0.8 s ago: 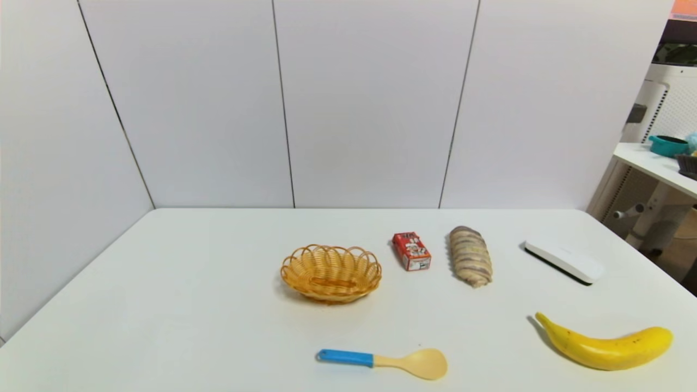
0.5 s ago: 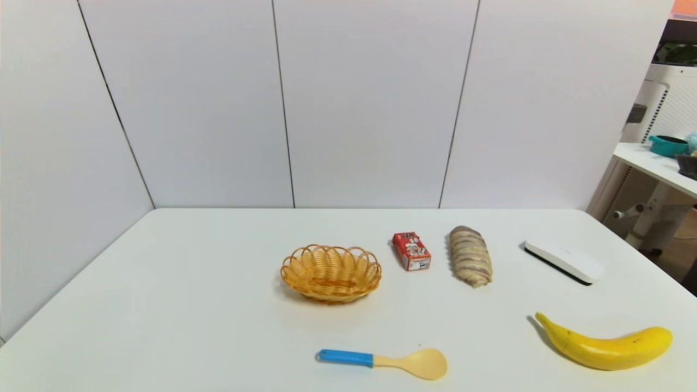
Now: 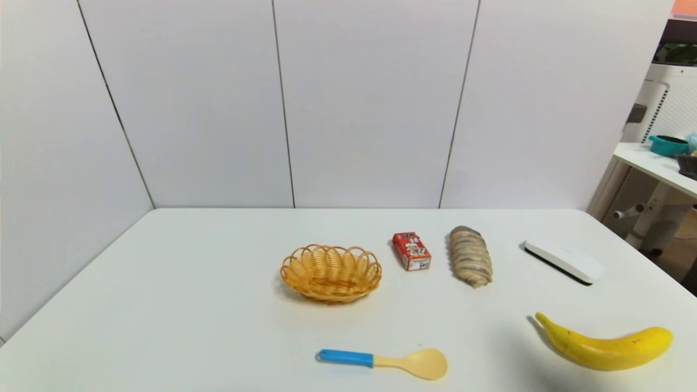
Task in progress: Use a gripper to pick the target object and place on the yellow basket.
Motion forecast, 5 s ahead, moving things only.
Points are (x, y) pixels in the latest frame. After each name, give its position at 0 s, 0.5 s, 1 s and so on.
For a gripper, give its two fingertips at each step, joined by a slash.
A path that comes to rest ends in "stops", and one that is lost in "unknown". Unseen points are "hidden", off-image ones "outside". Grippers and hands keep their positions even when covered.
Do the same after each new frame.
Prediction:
white board eraser: (564, 260) (564, 260) (564, 260) (564, 260) (564, 260) (564, 260) (564, 260) (565, 260) (572, 258) (568, 236) (505, 230)
robot's right gripper: outside (678, 222)/outside (660, 257)/outside (616, 258)/(647, 228) (586, 267)/(606, 236) (558, 256)/(583, 232) (552, 266)/(576, 243) (553, 269)/(578, 246) (566, 264)/(581, 252) (562, 242)/(578, 230) (509, 209)/(523, 197)

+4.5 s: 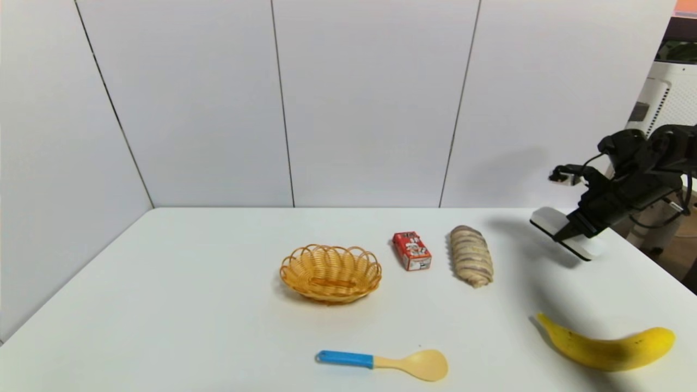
white board eraser: (567, 234) (500, 229) (434, 224) (374, 229) (342, 248) (332, 260) (332, 270) stops
robot's right gripper: (561, 239)/(576, 228) (503, 207)/(517, 195) (419, 206)/(432, 188) (363, 234)/(375, 212) (333, 259)/(344, 235) (325, 267)/(337, 242) (328, 264)/(346, 229) (465, 291)/(486, 247) outside outside outside

